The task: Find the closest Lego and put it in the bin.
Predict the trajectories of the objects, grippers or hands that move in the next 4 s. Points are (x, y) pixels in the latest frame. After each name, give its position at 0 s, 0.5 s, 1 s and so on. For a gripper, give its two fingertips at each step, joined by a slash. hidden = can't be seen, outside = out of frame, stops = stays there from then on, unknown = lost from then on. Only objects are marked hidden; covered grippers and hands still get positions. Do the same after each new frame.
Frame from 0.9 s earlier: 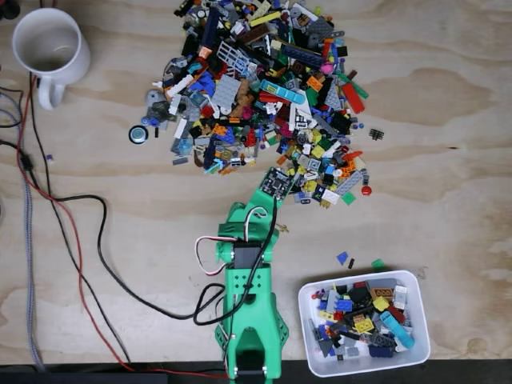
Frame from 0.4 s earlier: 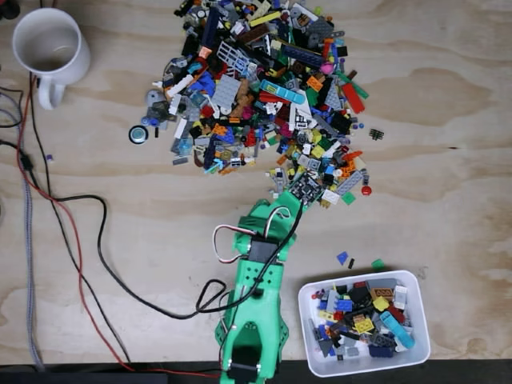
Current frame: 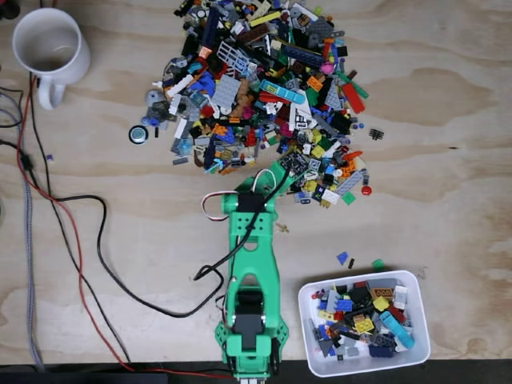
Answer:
gripper: (260, 203)/(250, 208) (268, 194)/(258, 198) (274, 190)/(266, 193) (279, 189)/(275, 190) (277, 191)/(274, 192) (337, 221)/(334, 222) (379, 299)/(375, 299) (401, 279)/(386, 278) (303, 201)/(292, 209)

